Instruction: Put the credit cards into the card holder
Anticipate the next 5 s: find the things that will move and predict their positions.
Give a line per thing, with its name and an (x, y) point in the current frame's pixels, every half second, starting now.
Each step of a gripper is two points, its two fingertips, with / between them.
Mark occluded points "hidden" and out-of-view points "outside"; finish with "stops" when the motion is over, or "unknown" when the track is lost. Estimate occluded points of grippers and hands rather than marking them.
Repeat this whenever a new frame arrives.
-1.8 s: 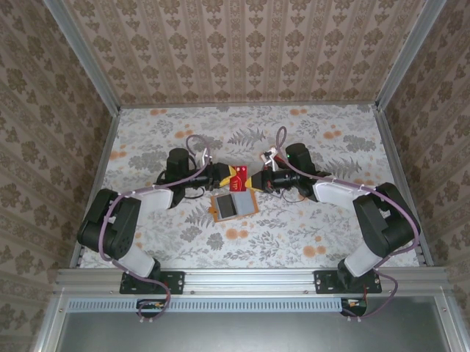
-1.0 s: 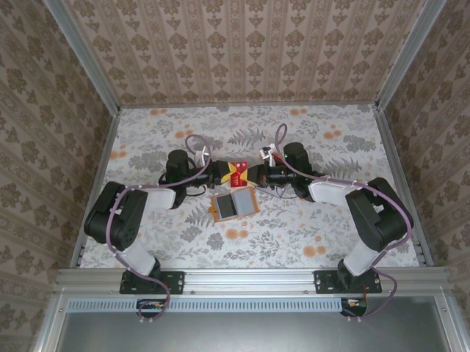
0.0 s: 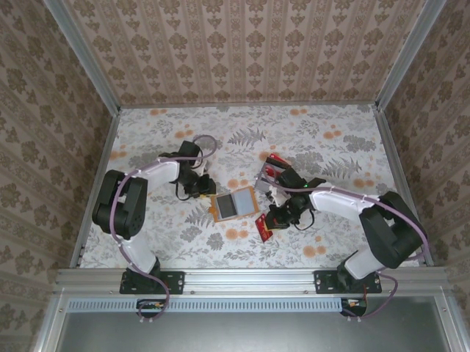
red VIP credit card: (264, 227) (251, 207) (239, 188) (239, 182) (242, 178) (241, 188) (241, 198) (232, 202) (233, 205) (223, 201) (222, 201)
orange card holder: (234, 205) (230, 201) (227, 198) (230, 197) (223, 195) (223, 197) (224, 199) (226, 220) (218, 201) stops
robot's left gripper: (208, 196)/(214, 194) (209, 208)/(213, 207) (223, 224)/(227, 223) (228, 219)/(235, 217) (192, 196)/(201, 191) (200, 184)/(209, 180) (208, 186)/(209, 186) (203, 213)/(204, 212) (197, 206)/(200, 201) (177, 208)/(184, 200) (191, 194)/(198, 189)
robot's right gripper: (266, 229)/(266, 229) (254, 207)/(254, 207) (240, 192)/(241, 192) (242, 187)/(242, 187) (242, 181)/(242, 181) (244, 202)/(244, 202) (243, 201)/(243, 201) (235, 205)/(236, 205) (235, 207)/(235, 207) (226, 203)/(226, 203) (222, 203)/(222, 203)

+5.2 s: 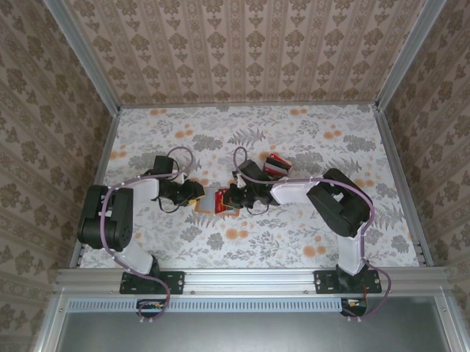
red VIP credit card: (222, 201) (222, 198) (221, 196) (219, 194) (219, 196) (219, 196) (218, 194) stops
robot's left gripper: (199, 199)/(204, 195) (203, 200)/(206, 198) (190, 203)/(194, 201) (195, 201)/(195, 201) (195, 201)/(195, 201) (195, 201)/(195, 201) (196, 201)/(196, 201) (197, 201)/(197, 200) (198, 200)/(198, 200) stops
robot's right gripper: (223, 203)/(224, 203) (224, 200)/(224, 200) (220, 197)/(220, 197) (219, 196)/(219, 196) (220, 200)/(221, 200) (220, 199)/(220, 199) (219, 196)/(219, 196) (216, 196)/(216, 196) (221, 198)/(229, 198) (225, 197)/(230, 197) (220, 195)/(223, 195)

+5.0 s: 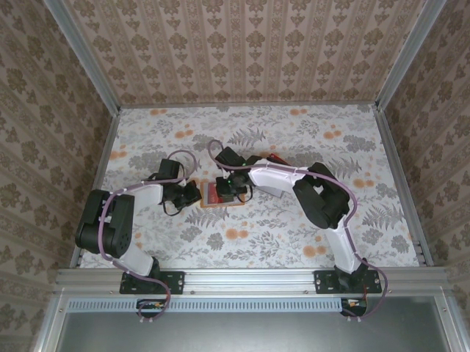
robot's left gripper: (200, 199)/(200, 199) (201, 199)/(201, 199) (200, 199)/(201, 199) (198, 201)/(198, 201) (198, 201)/(198, 201) (198, 201)/(198, 201) (199, 201)/(200, 200) (203, 200)/(203, 200) (207, 198)/(207, 198) (182, 188)/(184, 186) (183, 190)/(186, 188)
robot's right gripper: (220, 195)/(223, 195) (214, 197)/(217, 197) (234, 194)/(240, 193) (238, 192)/(248, 190) (236, 191)/(247, 188) (245, 188)/(248, 186) (244, 182)/(244, 182) (222, 183)/(222, 183) (210, 185)/(210, 185) (204, 192)/(207, 191) (199, 187)/(210, 185)

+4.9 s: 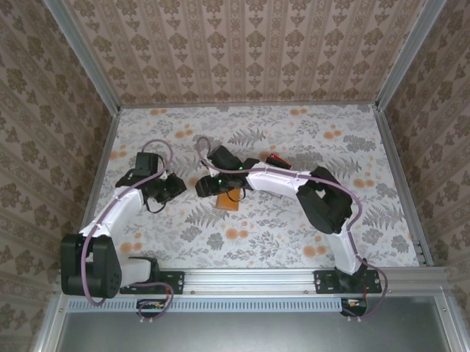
orange card holder: (228, 197) (228, 197) (228, 197) (225, 197) (223, 193) (230, 198) (236, 203) (240, 208) (236, 211) stops
robot's left gripper: (181, 191)/(184, 189) (215, 182)/(217, 181) (216, 196)/(218, 196) (214, 198)/(214, 198) (211, 197)/(212, 197) (194, 187)/(197, 186) (196, 188)/(199, 186) (191, 191)/(194, 189) (209, 197)/(212, 196) (230, 201)/(233, 201) (230, 204)/(233, 204)
robot's right gripper: (199, 192)/(210, 189) (230, 187)/(242, 186) (235, 197)/(247, 197) (226, 197)/(237, 199) (223, 191)/(225, 192) (256, 188)/(259, 188) (263, 197)/(265, 195) (229, 206)/(239, 199) (251, 193)/(260, 190) (248, 199)/(254, 198) (249, 201)/(252, 200)

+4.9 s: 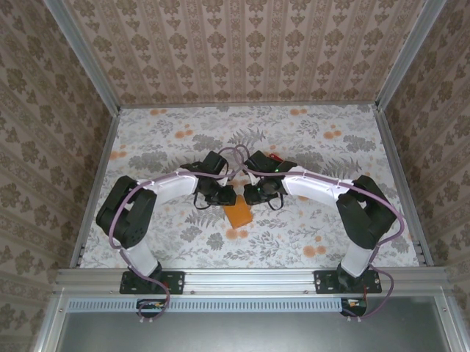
robot's left gripper: (230, 204)/(233, 204) (230, 204)/(233, 204) (231, 204)/(233, 204) (231, 203)/(233, 203) (225, 200)/(228, 200) (218, 209)/(219, 208) (221, 208)/(222, 208) (222, 208)/(223, 208) (222, 208)/(223, 208) (209, 205)/(209, 204) (192, 198)/(195, 196)
robot's right gripper: (248, 200)/(252, 199) (251, 201)/(251, 201) (246, 203)/(246, 203) (244, 206)/(244, 206) (240, 208)/(241, 208) (240, 208)/(240, 208) (239, 210)/(239, 210) (239, 211)/(239, 211) (239, 213)/(239, 213) (229, 214)/(230, 214) (224, 210)/(232, 204)

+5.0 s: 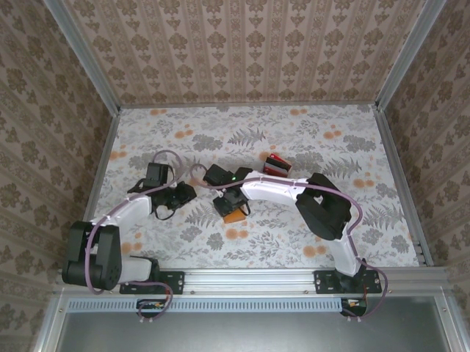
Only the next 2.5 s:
robot's left gripper: (192, 198)/(195, 196) (189, 197)/(196, 193) (155, 178)/(167, 167) (129, 187)/(145, 169) (128, 173)/(153, 165) (136, 170)/(161, 167)
robot's right gripper: (224, 210)/(232, 204) (238, 188)/(250, 181) (303, 157)/(332, 158) (335, 168)/(362, 176) (327, 162)/(354, 168) (321, 160)/(348, 163)

